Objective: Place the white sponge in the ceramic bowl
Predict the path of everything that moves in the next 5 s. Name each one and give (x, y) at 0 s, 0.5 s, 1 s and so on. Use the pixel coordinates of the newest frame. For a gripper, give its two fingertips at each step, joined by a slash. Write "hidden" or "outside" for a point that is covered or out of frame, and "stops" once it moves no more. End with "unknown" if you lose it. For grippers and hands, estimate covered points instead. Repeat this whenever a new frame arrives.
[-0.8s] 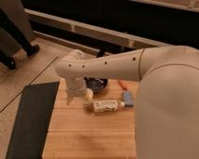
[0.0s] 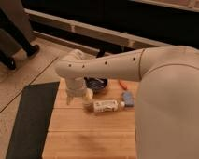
robot's right gripper: (69, 105)/(89, 103) (69, 105)/(89, 103) (69, 105)/(89, 103) (75, 98)/(94, 96) (97, 76)/(115, 77) (113, 72)/(132, 75) (123, 73)/(140, 77) (124, 75)/(140, 79) (124, 73)/(141, 75) (122, 86)/(138, 86) (118, 93)/(134, 92)

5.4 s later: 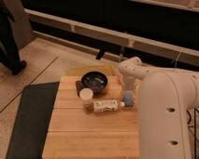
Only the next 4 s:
blue-gray sponge: (128, 99) (128, 99) (127, 96) (123, 86) (108, 77) (95, 80) hidden hidden hidden
robot's right gripper: (119, 96)/(134, 95) (121, 98)/(134, 98) (126, 95)/(129, 95) (121, 82)/(123, 82) (107, 74)/(108, 74) (91, 82)/(92, 81) (90, 81)/(91, 81) (88, 82)/(93, 79) (84, 84)/(96, 77)

